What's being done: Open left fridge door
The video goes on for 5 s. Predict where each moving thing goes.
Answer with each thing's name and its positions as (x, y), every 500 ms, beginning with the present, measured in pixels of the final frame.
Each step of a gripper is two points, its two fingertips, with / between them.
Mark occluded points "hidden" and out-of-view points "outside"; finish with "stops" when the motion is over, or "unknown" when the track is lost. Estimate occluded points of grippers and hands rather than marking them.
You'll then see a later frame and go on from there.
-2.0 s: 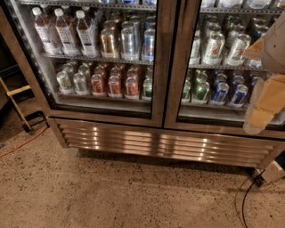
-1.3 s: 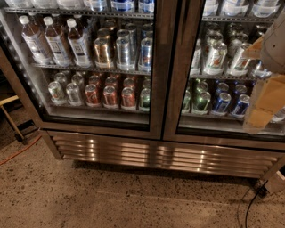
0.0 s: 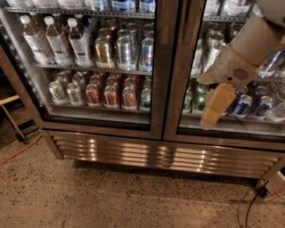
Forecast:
robot gripper: (198, 80)/(205, 127) (187, 88)/(195, 130) (175, 97)/(186, 134) (165, 99)/(186, 136) (155, 101)/(187, 139) (162, 96)/(186, 137) (163, 86)/(187, 135) (165, 85)/(183, 135) (169, 82)/(174, 135) (169, 77)/(171, 132) (166, 63)/(163, 126)

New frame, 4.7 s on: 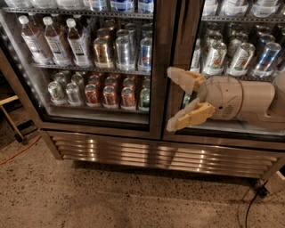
steel-framed glass fridge door: (85, 66) (85, 66) (85, 66) (85, 66) (85, 66) (100, 66) (109, 70) (98, 75) (80, 78) (80, 78) (85, 77)
robot gripper: (168, 72)/(169, 129) (164, 58)/(160, 125) (164, 49)/(153, 112) (165, 46)/(149, 100) (165, 47)/(147, 99) (171, 45)/(143, 94) (171, 45)/(143, 94) (171, 45)/(143, 94) (171, 45)/(142, 94) (162, 28)/(132, 70) (162, 23)/(129, 60)

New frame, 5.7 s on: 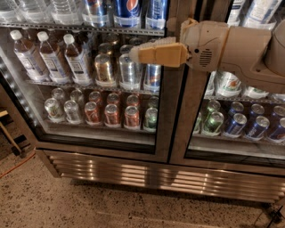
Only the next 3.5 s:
steel-framed glass fridge door: (96, 75) (96, 75) (96, 75) (94, 75) (91, 73) (74, 78) (75, 82) (93, 77)
robot gripper: (168, 23)/(130, 55) (168, 23)/(137, 43) (167, 24)/(147, 36) (150, 30)/(143, 36) (142, 34)/(140, 39) (139, 37)/(138, 41) stops

